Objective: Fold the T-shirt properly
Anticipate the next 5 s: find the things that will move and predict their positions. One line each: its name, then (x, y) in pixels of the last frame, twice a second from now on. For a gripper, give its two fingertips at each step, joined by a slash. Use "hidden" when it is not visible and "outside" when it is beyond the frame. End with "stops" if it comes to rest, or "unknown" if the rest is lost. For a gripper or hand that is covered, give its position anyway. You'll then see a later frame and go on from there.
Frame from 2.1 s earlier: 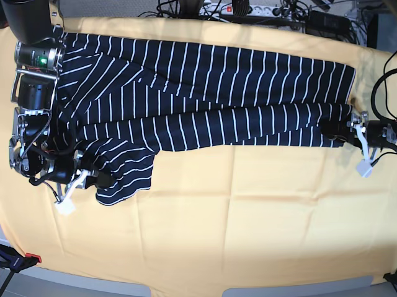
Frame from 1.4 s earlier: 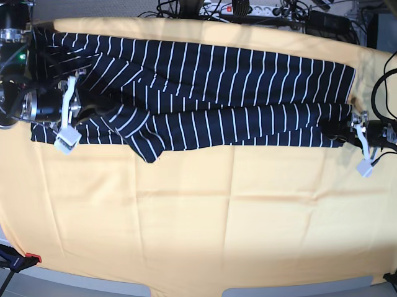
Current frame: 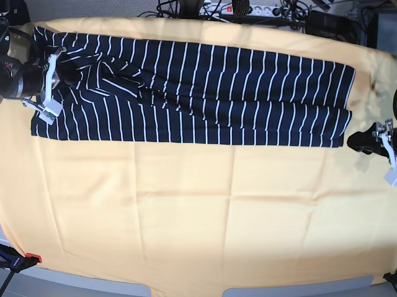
navy striped T-shirt: (186, 92) (186, 92) (186, 92) (186, 92) (186, 92) (186, 92) (186, 92) (186, 92) (186, 92) (189, 93) (196, 94)
robot's left gripper: (358, 149)/(349, 145) (367, 150)/(357, 146) (392, 154)/(383, 154) (370, 116)/(361, 117) (345, 122)/(338, 123) (346, 122)/(338, 121) (354, 124)/(345, 122) (339, 125)/(331, 123) (340, 125)/(331, 125) (324, 122)/(322, 122) (348, 130)/(346, 130)
robot's right gripper: (80, 78)/(79, 79) (83, 95)/(73, 112) (88, 108)/(88, 109) (91, 106)/(90, 106) (91, 106)/(90, 106) (91, 107)/(90, 107) (91, 107)/(90, 107) (91, 107)/(90, 107) (91, 107)/(90, 107) (91, 108)/(90, 109) (94, 123)/(93, 124)

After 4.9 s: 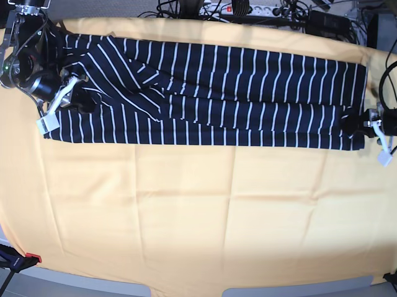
navy striped T-shirt: (197, 94) (191, 95) (186, 96) (180, 97) (172, 96) (170, 96) stops
robot's left gripper: (345, 127)/(344, 127) (359, 142)/(358, 142) (325, 139)/(324, 139) (271, 131)/(270, 129) (234, 134)/(231, 129) (251, 155)/(251, 154) (292, 158)/(282, 146) (286, 126)/(276, 117) (267, 124)/(263, 121) (249, 123)/(248, 122) (211, 98)/(210, 98)
robot's right gripper: (95, 114)/(94, 115) (94, 126)/(93, 126) (103, 123)/(102, 123) (107, 123)/(106, 123) stops

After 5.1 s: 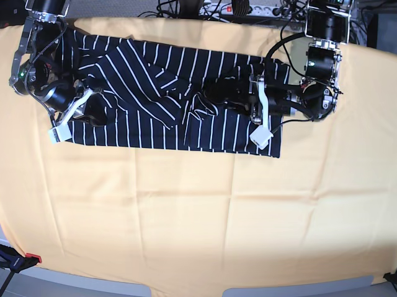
navy striped T-shirt: (169, 96) (169, 96) (169, 96) (169, 96) (168, 96) (168, 96) (168, 96) (168, 96) (168, 96) (169, 96) (157, 100)
robot's left gripper: (211, 100)/(209, 95) (223, 129)/(217, 118) (240, 145)/(239, 144) (225, 115)/(225, 114) (209, 111)/(203, 94) (241, 138)/(241, 138) (251, 116)/(251, 116) (256, 117)/(255, 117) (258, 116)/(258, 116) (258, 117)/(258, 117) (290, 154)/(290, 154)
robot's right gripper: (107, 126)/(106, 126) (107, 126)/(106, 126) (107, 126)/(106, 126) (107, 126)/(106, 126) (107, 126)/(106, 126) (107, 126)/(107, 126) (85, 147)/(71, 153) (55, 104)/(41, 103) (84, 88)/(77, 87) (95, 92)/(94, 93) (55, 109)/(53, 109)

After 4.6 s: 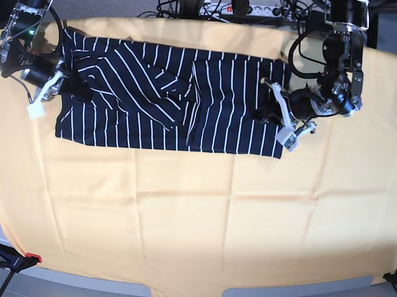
navy striped T-shirt: (169, 97) (154, 101) (139, 105) (170, 104) (184, 104) (188, 105) (190, 105) (189, 105) (190, 105) (193, 105) (194, 96)
robot's left gripper: (258, 120)/(258, 120) (296, 156)/(296, 156) (289, 140)/(289, 140) (287, 138)/(287, 138) (287, 138)/(287, 138) (287, 138)/(287, 138) (287, 135)/(287, 135) (287, 135)/(287, 135) (286, 135)/(286, 135) (286, 136)/(285, 135) (280, 129)/(280, 129)
robot's right gripper: (93, 93)/(92, 94) (43, 114)/(41, 115) (70, 122)/(68, 123) (156, 118)/(155, 120) (202, 113)/(201, 115) (251, 85)/(240, 112) (200, 129)/(182, 150) (196, 123)/(183, 135) (213, 106)/(211, 108) (238, 70)/(237, 74) (241, 94)/(238, 109)

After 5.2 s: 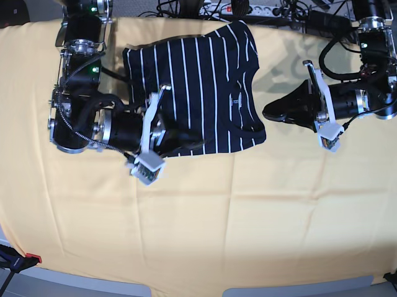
navy striped T-shirt: (194, 94) (194, 94) (194, 93) (193, 93) (187, 105) (197, 119) (199, 119) (199, 119) (200, 119) (200, 116) (200, 115)
robot's left gripper: (266, 113)/(266, 113) (221, 57)/(221, 57) (220, 48)/(220, 48) (231, 61)/(231, 60) (240, 102)/(240, 101) (246, 162)/(246, 161) (230, 187)/(230, 187) (275, 209)/(274, 208) (302, 215)/(302, 215) (299, 212)/(299, 212) (285, 195)/(285, 195)
robot's right gripper: (203, 142)/(203, 143) (171, 184)/(170, 185) (165, 160)/(164, 160) (170, 144)/(170, 145) (142, 129)/(142, 129) (153, 96)/(153, 97) (155, 82)/(154, 83) (124, 108)/(123, 109) (147, 77)/(146, 78) (172, 65)/(171, 65) (180, 108)/(180, 109)

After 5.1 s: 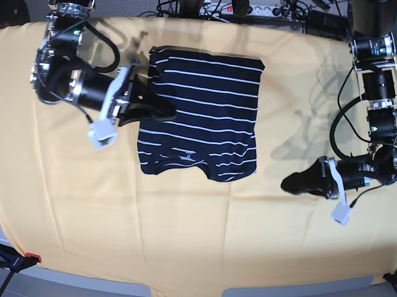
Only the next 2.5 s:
robot's left gripper: (285, 187)/(284, 187) (281, 145)/(281, 144) (282, 72)/(282, 72) outside outside outside
robot's right gripper: (172, 116)/(172, 116) (111, 96)/(110, 97) (63, 48)/(63, 49) outside outside outside

